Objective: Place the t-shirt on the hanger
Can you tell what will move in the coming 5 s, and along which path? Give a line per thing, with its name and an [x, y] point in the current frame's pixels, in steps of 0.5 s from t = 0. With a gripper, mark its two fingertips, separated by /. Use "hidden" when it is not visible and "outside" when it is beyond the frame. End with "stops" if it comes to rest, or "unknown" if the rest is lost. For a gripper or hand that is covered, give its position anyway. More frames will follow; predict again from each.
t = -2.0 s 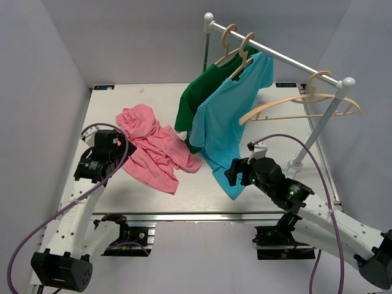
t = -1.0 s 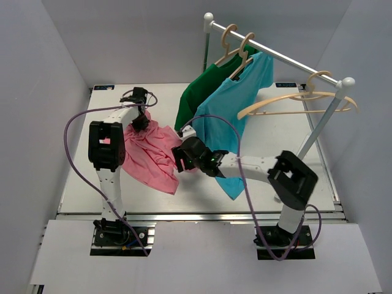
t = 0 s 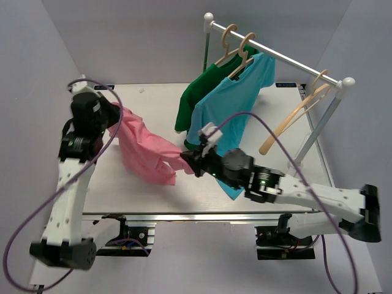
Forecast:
pink t-shirt: [147, 149] [129, 138] [161, 158] [167, 164] [168, 164] [163, 166] [142, 170] stops
wooden hanger: [298, 115] [300, 114] [306, 116] [311, 114] [309, 113] [308, 115] [305, 116] [302, 116] [299, 114] [297, 112] [298, 108]
robot's left gripper: [117, 107]/[117, 107] [98, 69]/[98, 69] [134, 135]/[151, 125] [130, 193]/[144, 180] [139, 180]/[144, 175] [117, 163]/[117, 163] [103, 147]/[109, 139] [131, 160]/[145, 147] [158, 199]/[177, 195] [167, 213]/[186, 217] [162, 207]/[162, 207]
robot's right gripper: [182, 152]/[182, 152] [190, 148]/[190, 148] [184, 177]/[184, 177] [185, 185]/[202, 174] [197, 175]/[209, 171] [197, 183]/[197, 183] [168, 219]/[171, 215] [182, 163]/[193, 157] [181, 164]/[190, 160] [176, 169]/[184, 165] [188, 166]/[188, 166]

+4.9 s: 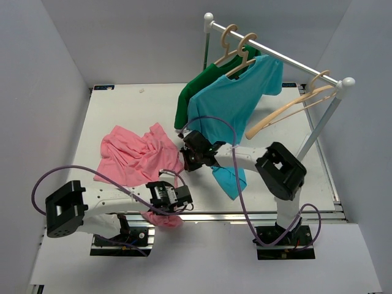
pink t-shirt: [145, 171] [141, 164] [139, 165] [139, 165] [144, 160] [186, 130] [173, 138] [148, 111] [133, 97] [150, 144] [153, 148]
wooden hanger: [297, 108] [301, 107] [302, 106] [301, 104] [302, 102] [304, 101] [304, 101] [304, 101] [303, 101] [303, 104] [302, 105]
robot's left gripper: [164, 209]/[164, 209] [158, 169]/[158, 169] [153, 193]/[153, 193] [150, 202]/[150, 202] [144, 176]/[144, 176] [132, 120]/[132, 120] [132, 120]/[132, 120] [95, 74]/[95, 74] [87, 96]/[87, 96] [109, 179]/[119, 165] [113, 174]/[126, 157]
robot's right gripper: [186, 168]/[186, 168] [196, 146]/[196, 146] [180, 166]/[188, 163] [172, 173]/[178, 170] [173, 161]/[173, 161] [221, 84]/[221, 84] [167, 94]/[167, 94] [152, 54]/[152, 54] [174, 79]/[174, 79] [184, 174]/[190, 168] [190, 178]/[204, 163]

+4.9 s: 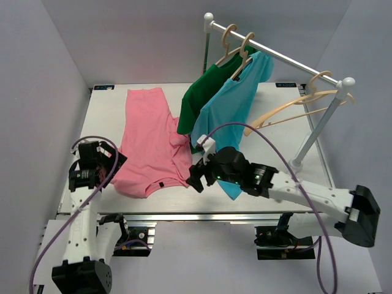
wooden hanger: [303, 105] [301, 106] [301, 100] [299, 101] [300, 112] [293, 114] [284, 127] [269, 152] [248, 179] [231, 191] [217, 188]
robot's left gripper: [112, 175]/[125, 159] [139, 162]/[156, 151] [134, 162]/[151, 150] [134, 162]/[151, 151] [134, 162]/[151, 152] [133, 162]/[149, 151] [132, 162]/[149, 151] [133, 172]/[150, 160] [136, 197]/[149, 186] [142, 195]/[142, 195] [141, 190]/[141, 190]
robot's right gripper: [186, 180]/[199, 165] [230, 105]/[256, 103] [284, 93]/[309, 101] [298, 92]/[317, 100] [307, 93]/[310, 94] [298, 89]/[301, 90] [287, 88]/[290, 88] [265, 142]/[267, 142] [241, 173]/[242, 172] [225, 180]/[226, 179] [208, 180]/[209, 179]

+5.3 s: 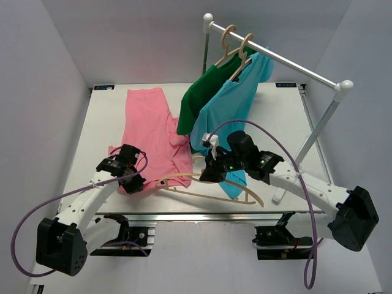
pink t-shirt: [153, 146] [152, 146] [152, 144] [151, 144] [149, 145] [146, 141] [143, 138] [151, 128] [153, 131] [152, 139] [149, 140]
wooden hanger: [209, 184] [200, 180] [188, 176] [180, 175] [170, 175] [165, 167] [165, 156] [178, 140] [184, 142] [182, 145] [176, 142]
robot's left gripper: [140, 189]/[140, 189] [141, 188]/[141, 188] [141, 180]/[141, 180] [140, 178]/[140, 178] [149, 177]/[149, 177] [141, 163]/[160, 159] [135, 104]/[154, 107] [151, 91]/[164, 115] [155, 117]/[157, 141] [157, 140]/[157, 143] [154, 139]/[154, 142]
robot's right gripper: [199, 178]/[200, 176] [191, 177]/[192, 175] [180, 172]/[180, 170] [176, 177]/[176, 175] [164, 174]/[164, 171] [157, 162]/[157, 160] [160, 151]/[161, 149] [177, 131]/[179, 129] [179, 139]/[180, 136] [174, 141]/[175, 139] [166, 139]/[166, 136]

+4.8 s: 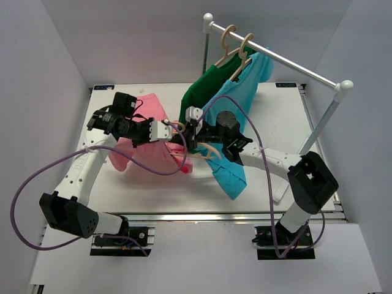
pink t-shirt: [149, 140] [147, 140] [147, 143] [145, 151] [145, 152] [145, 152] [148, 153] [151, 153] stops
wooden hanger: [176, 143] [175, 140] [172, 143] [170, 142] [170, 143] [171, 144] [171, 146] [170, 151] stops
robot's left gripper: [156, 139]/[156, 142] [156, 139]/[156, 142] [151, 144]/[152, 147] [148, 145]/[150, 148] [148, 146]/[150, 149] [148, 148]/[150, 151] [150, 151]/[152, 154] [147, 155]/[148, 158] [147, 153]/[148, 156] [145, 151]/[146, 154] [147, 154]/[148, 156]
robot's right gripper: [168, 139]/[168, 137] [167, 138]/[170, 127] [193, 146]/[208, 136] [186, 176]/[202, 173] [176, 176]/[193, 173] [194, 171]/[194, 171] [219, 148]/[219, 148] [222, 139]/[222, 139] [227, 142]/[227, 142] [214, 141]/[214, 141] [186, 146]/[186, 146]

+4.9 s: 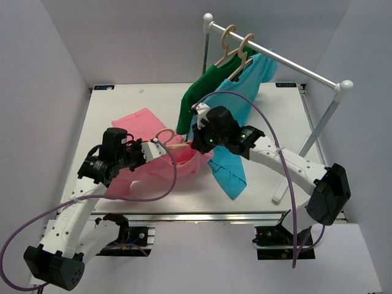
pink t-shirt: [152, 155] [154, 157] [156, 158] [157, 159] [159, 160] [172, 163] [182, 164] [181, 160] [180, 157] [176, 160] [172, 162]
wooden hanger: [170, 153] [171, 159] [174, 163] [175, 164] [176, 164] [186, 159] [196, 152] [194, 144] [190, 137] [181, 139] [172, 142]
robot's left gripper: [147, 153]/[148, 156] [151, 157]/[151, 160] [156, 163]/[156, 165] [157, 163]/[158, 166] [157, 161]/[157, 164] [155, 154]/[157, 161] [149, 135]/[159, 155] [164, 101]/[174, 125] [159, 103]/[176, 111] [162, 116]/[182, 125] [170, 122]/[177, 126]
robot's right gripper: [191, 146]/[191, 146] [171, 147]/[180, 138] [186, 154]/[197, 136] [198, 173]/[206, 154] [190, 172]/[191, 169] [206, 161]/[206, 158] [215, 158]/[216, 156] [214, 152]/[215, 151] [207, 146]/[209, 144] [191, 146]/[192, 144] [188, 148]/[189, 147]

